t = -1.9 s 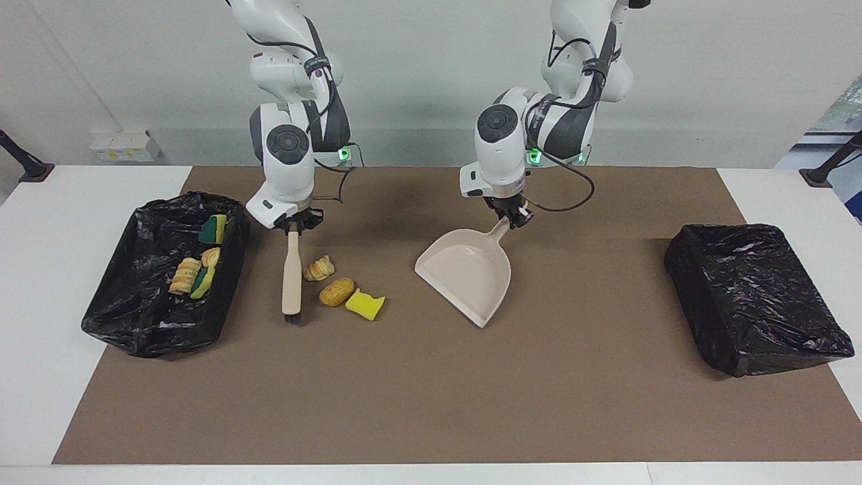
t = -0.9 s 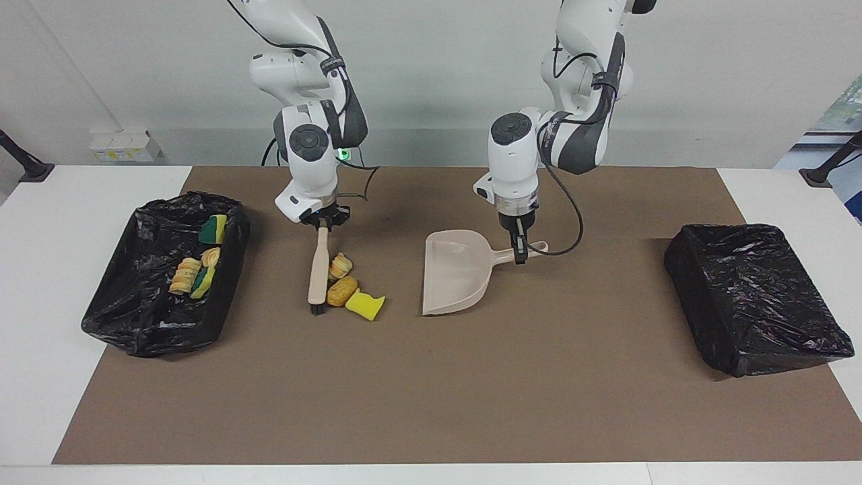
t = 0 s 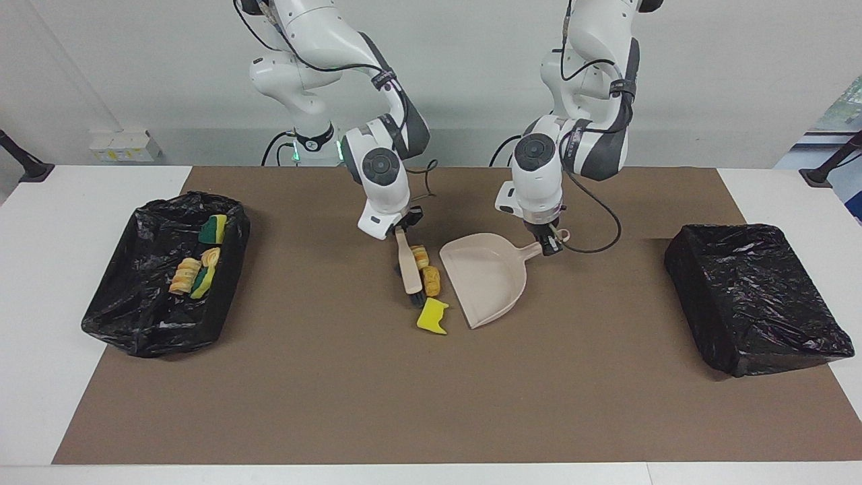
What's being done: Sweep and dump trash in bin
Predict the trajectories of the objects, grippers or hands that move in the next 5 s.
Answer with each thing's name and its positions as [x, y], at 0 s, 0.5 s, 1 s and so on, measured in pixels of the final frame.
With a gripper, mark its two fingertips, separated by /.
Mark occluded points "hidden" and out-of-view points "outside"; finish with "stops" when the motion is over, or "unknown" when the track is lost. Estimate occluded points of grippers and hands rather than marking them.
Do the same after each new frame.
beige hand brush: [407, 261] [414, 249] [396, 249] [386, 262] [408, 258] [431, 251] [454, 244] [412, 272] [391, 294] [432, 280] [455, 265]
beige dustpan: [488, 275] [489, 272] [489, 267] [490, 263] [490, 261] [491, 259] [492, 257] [506, 272] [515, 280] stops
small croissant: [418, 256] [429, 247] [426, 250] [423, 253] [426, 253] [459, 251] [493, 249] [507, 261] stops
brown potato: [431, 280] [448, 271] [446, 271] [442, 272] [443, 272] [475, 271] [506, 269] [525, 281] [536, 288] stops
yellow sponge piece: [432, 315] [437, 313] [439, 313] [439, 313] [439, 313] [439, 313] [439, 313] [439, 313] [439, 313] [465, 300] [476, 295]
robot's left gripper: [540, 245]/[546, 254] [541, 242]/[547, 251] [540, 238]/[546, 247] [542, 233]/[547, 242] [541, 231]/[547, 240] [540, 229]/[546, 238] [542, 229]/[548, 238] [561, 238]/[568, 246] stops
robot's right gripper: [393, 233]/[402, 231] [412, 218]/[421, 215] [390, 209]/[400, 208] [369, 232]/[379, 231] [395, 222]/[405, 221] [437, 212]/[445, 209] [432, 210]/[441, 206] [386, 228]/[395, 225] [369, 256]/[378, 253] [403, 245]/[412, 241] [426, 228]/[434, 222]

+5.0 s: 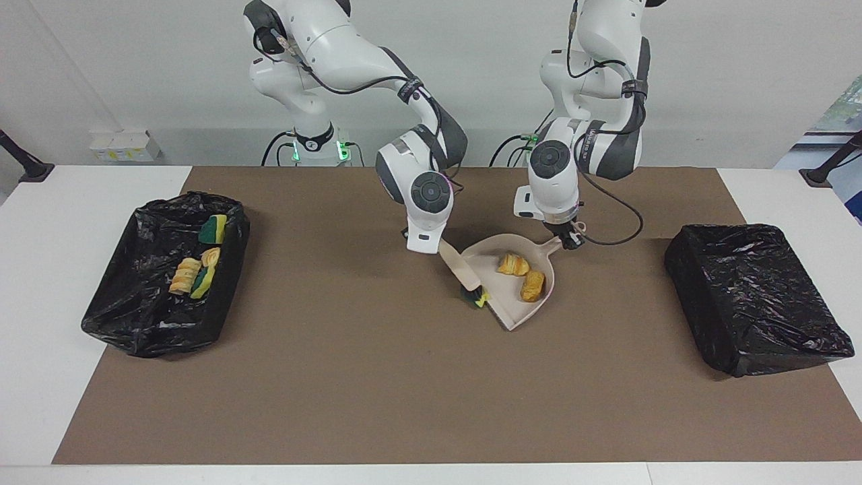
beige hand brush: [457, 264] [472, 257] [472, 258] [459, 265] [425, 283] [423, 293] [449, 282] [484, 264] [484, 264] [416, 265] [354, 270]
beige dustpan: [512, 276] [514, 275] [515, 275] [515, 274] [517, 271] [522, 270] [525, 271] [524, 277] [524, 279] [529, 268] [586, 252]
small croissant: [513, 264] [515, 263] [516, 262] [515, 262] [519, 260] [523, 259] [527, 259] [524, 268] [524, 268] [530, 256] [586, 242]
brown potato: [532, 284] [534, 283] [535, 283] [535, 282] [538, 280] [542, 279] [547, 279] [545, 287] [545, 288] [547, 280] [606, 268]
yellow sponge piece: [477, 295] [484, 302] [465, 317] [465, 318] [465, 317] [465, 317] [486, 308] [526, 293] [527, 294] [513, 291] [569, 276]
robot's left gripper: [560, 237]/[568, 245] [561, 236]/[568, 244] [561, 236]/[568, 244] [562, 235]/[570, 243] [562, 233]/[570, 241] [565, 232]/[573, 240] [574, 230]/[582, 239] [571, 240]/[579, 248] [572, 241]/[579, 250] [591, 234]/[597, 244] [649, 224]/[657, 235]
robot's right gripper: [427, 228]/[434, 222] [451, 223]/[459, 217] [453, 222]/[461, 216] [418, 241]/[426, 236] [381, 248]/[390, 244] [388, 260]/[398, 257] [420, 246]/[429, 242] [440, 234]/[447, 228] [411, 234]/[419, 227] [363, 227]/[373, 222] [335, 226]/[345, 223]

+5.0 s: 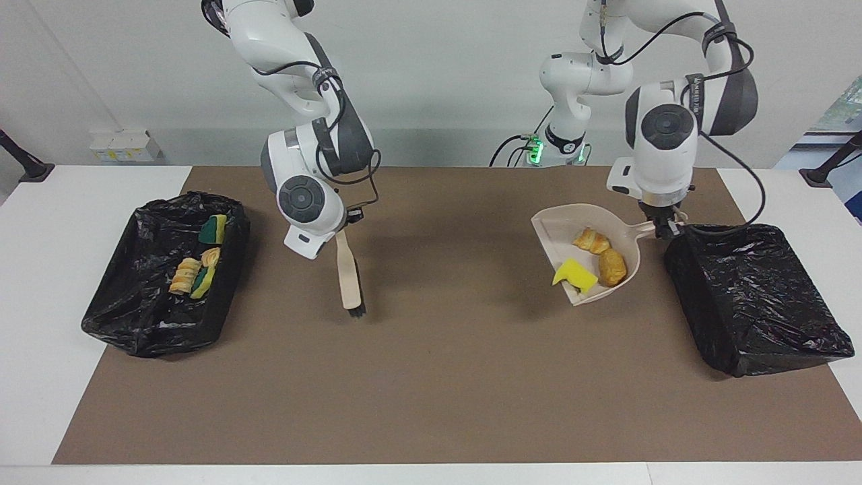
beige hand brush: [349, 271] [340, 252] [368, 229] [418, 215] [444, 208] [447, 202] stops
beige dustpan: [591, 251] [669, 244] [731, 238] [768, 234] [793, 235] [810, 237] [813, 238] [769, 245] [625, 279] [544, 294] [513, 299]
small croissant: [591, 241] [668, 235] [728, 229] [765, 226] [779, 227] [743, 238] [722, 242] hidden [718, 241] stops
brown potato: [612, 267] [692, 261] [755, 253] [795, 248] [809, 254] [780, 285] [773, 307] [777, 314] stops
yellow sponge piece: [575, 275] [656, 267] [719, 260] [754, 257] [765, 258] [746, 269] [750, 280] hidden [758, 284] stops
robot's left gripper: [658, 224]/[666, 234] [740, 223]/[749, 234] [805, 210]/[816, 220] outside outside outside outside [835, 207]/[845, 220] [683, 235]/[693, 244] [563, 239]/[576, 244] [505, 243]/[518, 244]
robot's right gripper: [333, 227]/[343, 224] [314, 213]/[323, 212] [370, 196]/[379, 195] [436, 181]/[444, 181] [443, 175]/[452, 175] [440, 170]/[448, 170] [432, 172]/[459, 170] [386, 207]/[422, 202] [304, 238]/[344, 231] [257, 246]/[298, 243] [198, 240]/[244, 242]

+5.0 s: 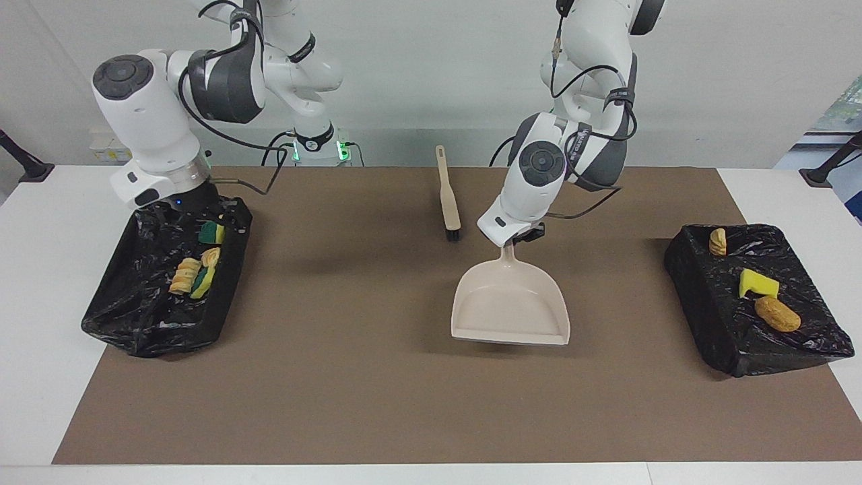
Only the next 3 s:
beige dustpan: [510, 299] [487, 312] [471, 320] stops
robot's left gripper: [501, 243]/[513, 244] [472, 260]/[484, 260] [457, 262]/[480, 266] [493, 238]/[532, 242] [569, 234]/[608, 234] [635, 229]/[677, 229] [683, 193]/[730, 192]
robot's right gripper: [196, 236]/[242, 239] [189, 187]/[235, 193] [197, 187]/[241, 194] stops

